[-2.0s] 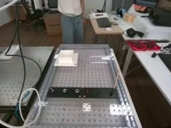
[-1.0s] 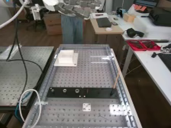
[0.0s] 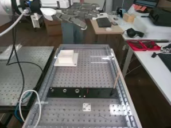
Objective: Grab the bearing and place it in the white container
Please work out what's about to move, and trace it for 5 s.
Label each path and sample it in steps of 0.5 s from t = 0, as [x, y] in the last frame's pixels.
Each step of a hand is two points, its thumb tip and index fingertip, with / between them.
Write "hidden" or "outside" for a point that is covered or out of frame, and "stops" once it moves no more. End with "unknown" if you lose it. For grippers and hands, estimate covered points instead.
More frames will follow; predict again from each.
five-fingered robot hand: [80, 11]/[99, 6] [76, 33]/[97, 30] [73, 55]/[94, 54] [72, 71]/[89, 73] [73, 83]/[83, 82] [74, 88]/[82, 86] [75, 90]/[83, 87] [75, 90]/[82, 88] [75, 91]/[81, 89] stops
human hand, in black glove on the left: outside outside [73, 4]/[79, 2] [72, 10]/[78, 8] [74, 14]/[80, 12] [76, 16]/[82, 14] [76, 17]/[82, 15] [76, 18]/[82, 16] [77, 19]/[81, 17] stops
human hand, bare on the right: outside [85, 23]/[86, 26] [84, 22]/[85, 24] [80, 23]/[81, 26] [77, 24]/[79, 26] [76, 24]/[78, 26] stops

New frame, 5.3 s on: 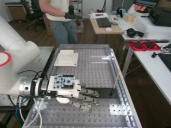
five-fingered robot hand: [76, 91]/[80, 90] [76, 85]/[81, 84] [77, 78]/[82, 77] [78, 71]/[83, 70] [78, 65]/[84, 63] [79, 58]/[84, 57] [72, 50]/[77, 49] [68, 48]/[72, 47] [66, 50]/[72, 49] [66, 53]/[73, 51] [73, 39]/[84, 36]
human hand, in black glove on the left: [77, 19]/[81, 18] [76, 17]/[80, 15] [75, 14]/[79, 12] [74, 11]/[78, 9] [73, 9]/[77, 6] [72, 6]/[76, 4] [70, 6]/[74, 4] [68, 7]/[72, 5] [67, 7]/[72, 5] [66, 8]/[73, 6] outside
human hand, bare on the right: [76, 24]/[78, 26] [77, 24]/[79, 26] [78, 24]/[80, 26] [79, 23]/[81, 26] [80, 23]/[82, 26] [82, 23]/[83, 25] [77, 23]/[79, 26] [76, 23]/[77, 25] [77, 23]/[79, 25] [79, 23]/[80, 25] outside

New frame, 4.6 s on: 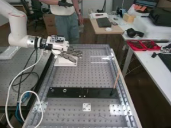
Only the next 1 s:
five-fingered robot hand: [66, 53]/[73, 51] [74, 35]/[87, 33] [83, 18]/[101, 14]

